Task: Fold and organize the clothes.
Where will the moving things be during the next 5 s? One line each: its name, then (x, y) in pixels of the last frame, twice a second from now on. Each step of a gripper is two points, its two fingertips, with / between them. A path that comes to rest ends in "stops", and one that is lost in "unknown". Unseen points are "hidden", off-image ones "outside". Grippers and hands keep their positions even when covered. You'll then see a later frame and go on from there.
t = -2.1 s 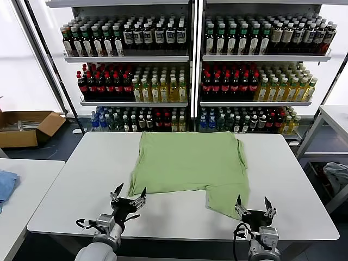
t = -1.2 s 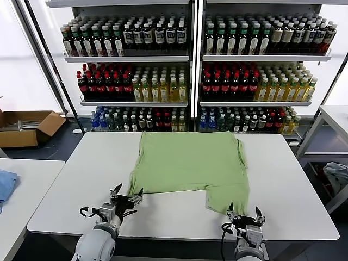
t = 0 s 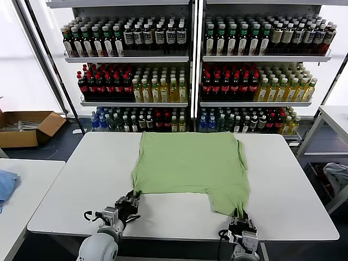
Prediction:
light green shirt: (192, 166) (192, 167) (192, 164) (192, 156) (191, 153) stops
robot's left gripper: (134, 193)/(139, 194) (137, 188)/(138, 188) (139, 174)/(140, 174) (140, 163)/(141, 163) (142, 156)/(143, 156) (143, 154)/(145, 154) (135, 156)/(148, 156) (131, 161)/(149, 163) (130, 163)/(149, 164) (130, 163)/(148, 164) (134, 165)/(145, 166)
robot's right gripper: (242, 213)/(238, 212) (241, 204)/(240, 204) (242, 181)/(241, 180) (242, 160)/(241, 160) (240, 151)/(238, 151) (235, 149)/(229, 149) (243, 150)/(225, 148) (256, 162)/(235, 159) (260, 167)/(239, 164) (255, 169)/(236, 166) (246, 172)/(238, 172)

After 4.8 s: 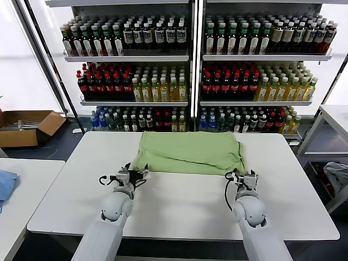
light green shirt: (191, 153) (192, 154) (192, 156) (191, 164) (192, 181) (192, 187) stops
robot's left gripper: (131, 164)/(147, 165) (137, 167)/(142, 167) (137, 168)/(138, 168) (132, 177)/(133, 177) (129, 204)/(130, 204) (127, 210)/(137, 211) (119, 206)/(141, 208) (119, 198)/(141, 201) (123, 176)/(143, 179) (128, 155)/(146, 158) (129, 151)/(146, 153)
robot's right gripper: (249, 171)/(236, 170) (243, 174)/(241, 174) (243, 177)/(242, 177) (246, 187)/(244, 187) (254, 210)/(252, 210) (264, 213)/(249, 212) (267, 202)/(244, 201) (259, 180)/(237, 178) (251, 151)/(231, 149) (241, 135)/(223, 133) (230, 139)/(213, 138)

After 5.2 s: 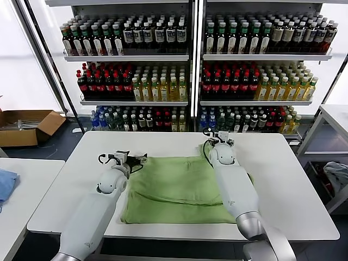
light green shirt: (192, 188) (192, 188) (192, 188) (192, 189) (192, 189) (191, 188) (190, 195) (191, 200) stops
robot's left gripper: (130, 152)/(147, 154) (131, 154)/(147, 156) (136, 159)/(146, 160) (141, 163)/(143, 164) (140, 156)/(141, 156) (136, 152)/(137, 152) (136, 167)/(137, 167) (136, 186)/(137, 186) (136, 191)/(138, 191) (135, 189)/(138, 190) (133, 185)/(148, 188)
robot's right gripper: (230, 140)/(213, 139) (227, 145)/(211, 144) (227, 148)/(216, 147) (224, 150)/(223, 149) (229, 142)/(228, 142) (237, 141)/(236, 141) (243, 161)/(242, 161) (248, 182)/(246, 182) (248, 195)/(247, 195) (250, 197)/(248, 197) (256, 197)/(243, 195)

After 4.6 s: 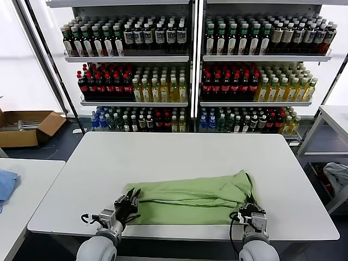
light green shirt: (192, 201) (192, 201) (192, 202) (192, 202) (192, 202) (190, 202) (177, 201) (118, 195) (104, 193) (117, 195) (120, 194)
robot's left gripper: (135, 189)/(140, 189) (131, 184)/(148, 187) (120, 184)/(142, 185) (119, 191)/(140, 190) (121, 196)/(141, 195) (129, 198)/(138, 197) (121, 195)/(122, 195) (42, 171)/(44, 171) (71, 169)/(73, 169) (124, 178)/(126, 179) (142, 183)/(144, 183)
robot's right gripper: (251, 198)/(248, 198) (256, 195)/(240, 193) (261, 186)/(238, 183) (262, 185)/(238, 181) (262, 185)/(238, 182) (262, 183)/(238, 180) (262, 180)/(238, 177) (259, 179)/(235, 175) (266, 181)/(242, 177) (274, 189)/(249, 184) (273, 192)/(248, 187)

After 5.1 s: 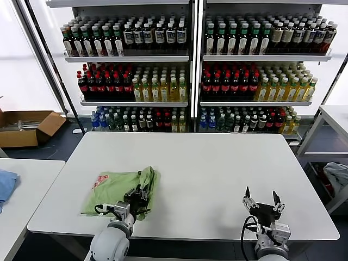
light green shirt: (121, 194) (122, 194) (123, 194) (123, 194) (123, 194) (124, 194) (122, 194) (121, 192) (123, 188) (125, 183) (140, 181)
robot's left gripper: (143, 183)/(147, 184) (156, 188)/(171, 191) (141, 165)/(161, 165) (96, 173)/(117, 171) (87, 182)/(108, 180) (91, 189)/(110, 188) (101, 190)/(109, 189) (93, 186)/(94, 185) (39, 164)/(41, 164) (92, 160)/(94, 160) (164, 171)/(165, 171)
robot's right gripper: (273, 192)/(248, 187) (271, 193)/(247, 188) (266, 190)/(242, 186) (261, 185)/(238, 182) (260, 186)/(236, 183) (259, 187)/(235, 183) (259, 185)/(235, 182) (259, 184)/(236, 181) (257, 185)/(233, 182) (265, 189)/(240, 185) (269, 197)/(245, 192)

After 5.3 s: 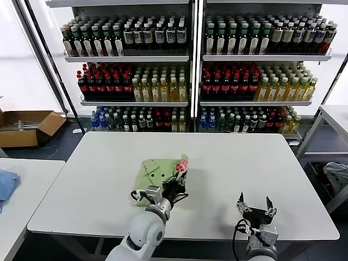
light green shirt: (162, 182) (173, 187) (174, 186) (175, 186) (180, 186) (204, 187) (213, 187) stops
robot's left gripper: (182, 171)/(184, 171) (188, 166)/(202, 167) (140, 166)/(160, 166) (121, 171)/(142, 170) (121, 174)/(142, 173) (124, 177)/(146, 175) (122, 180)/(144, 177) (117, 184)/(139, 181) (118, 187)/(139, 184) (121, 189)/(142, 187) (123, 190)/(145, 187)
robot's right gripper: (266, 197)/(242, 193) (253, 193)/(230, 189) (221, 189)/(201, 186) (203, 193)/(191, 191) (207, 193)/(205, 193) (238, 185)/(236, 185) (244, 171)/(229, 172) (221, 168)/(200, 168) (216, 175)/(196, 174) (214, 177)/(195, 175) (232, 175)/(211, 173)

